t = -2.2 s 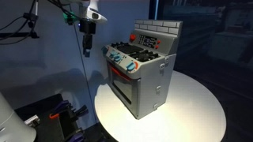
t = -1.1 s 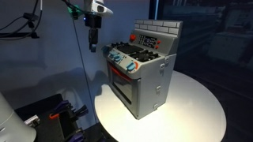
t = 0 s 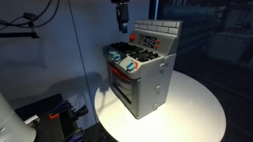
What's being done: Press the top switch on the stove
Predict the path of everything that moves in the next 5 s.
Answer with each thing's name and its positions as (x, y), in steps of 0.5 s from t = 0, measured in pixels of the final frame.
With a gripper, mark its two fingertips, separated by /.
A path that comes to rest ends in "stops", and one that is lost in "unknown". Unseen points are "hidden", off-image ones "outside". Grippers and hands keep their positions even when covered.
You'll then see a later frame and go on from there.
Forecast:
gripper: (124, 33)/(121, 32) (138, 36)/(133, 34) (141, 37)/(136, 34) (142, 37)/(136, 34) (149, 39)/(143, 35) (156, 41)/(150, 37) (159, 42)/(153, 37) (161, 43)/(154, 38) (161, 45)/(155, 39) (161, 47)/(155, 41) (162, 47)/(155, 41)

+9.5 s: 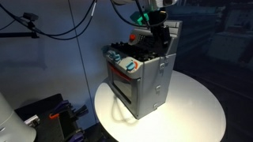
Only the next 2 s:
gripper: (165, 48)/(157, 42) (160, 48)/(153, 42) (153, 46)/(146, 40) (141, 42)/(136, 37) (132, 35)/(127, 31)

